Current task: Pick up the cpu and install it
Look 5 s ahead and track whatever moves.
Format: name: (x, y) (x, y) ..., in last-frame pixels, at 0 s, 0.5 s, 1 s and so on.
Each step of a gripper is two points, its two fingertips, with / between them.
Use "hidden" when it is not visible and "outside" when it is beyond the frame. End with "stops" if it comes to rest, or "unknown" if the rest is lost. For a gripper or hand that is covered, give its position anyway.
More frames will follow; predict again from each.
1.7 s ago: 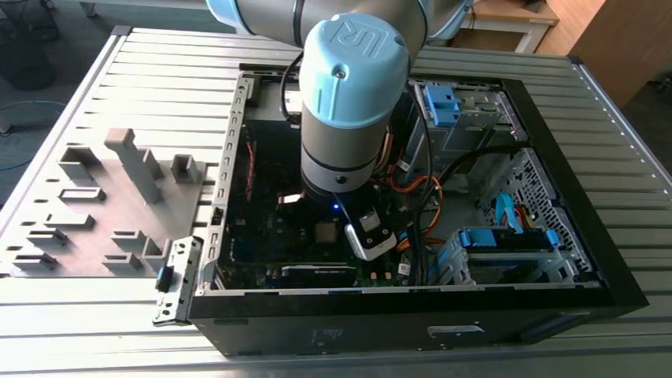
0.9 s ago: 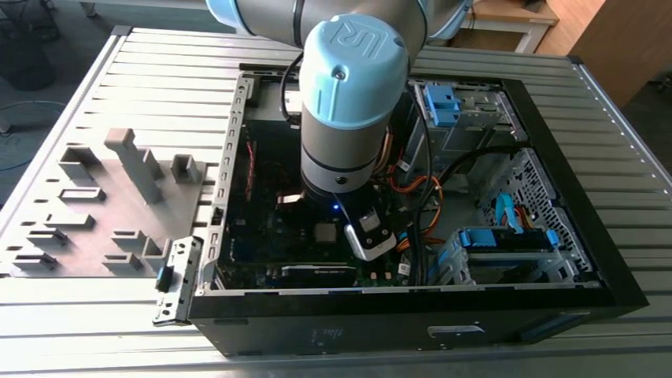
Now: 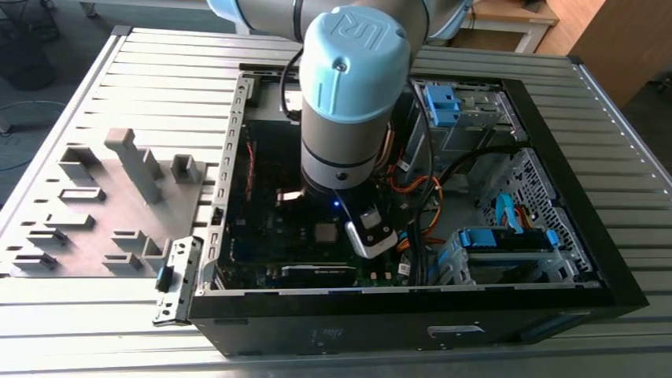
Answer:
gripper: (342, 230)/(312, 230) (343, 227)/(312, 227) (343, 225)/(312, 225) (343, 225)/(312, 225) (337, 226)/(318, 226) (331, 226)/(324, 226) stops

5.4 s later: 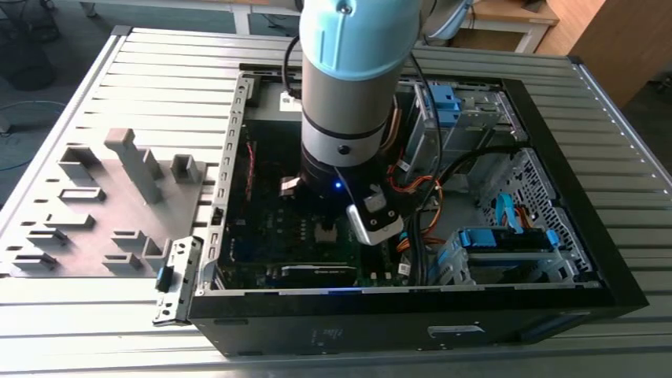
gripper: (329, 224)/(329, 224) (329, 222)/(329, 222) (329, 222)/(329, 222) (329, 222)/(329, 222) (331, 222)/(330, 222) (337, 222)/(337, 222) (343, 221)/(343, 221) stops

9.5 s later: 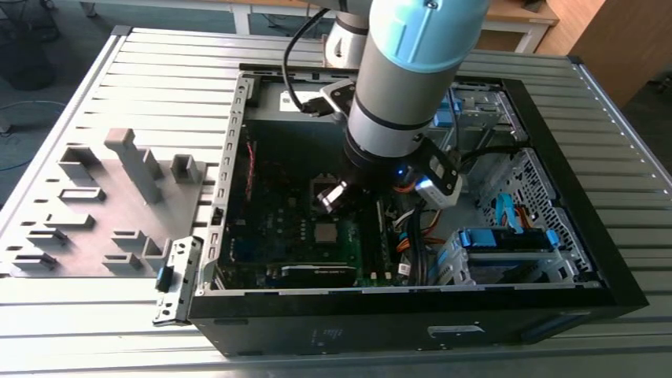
gripper: (355, 216)/(354, 216) (354, 216)/(354, 216) (354, 216)/(354, 216) (354, 212)/(354, 213) (354, 206)/(354, 206) (353, 201)/(353, 201) (353, 198)/(352, 198) (354, 195)/(354, 196) stops

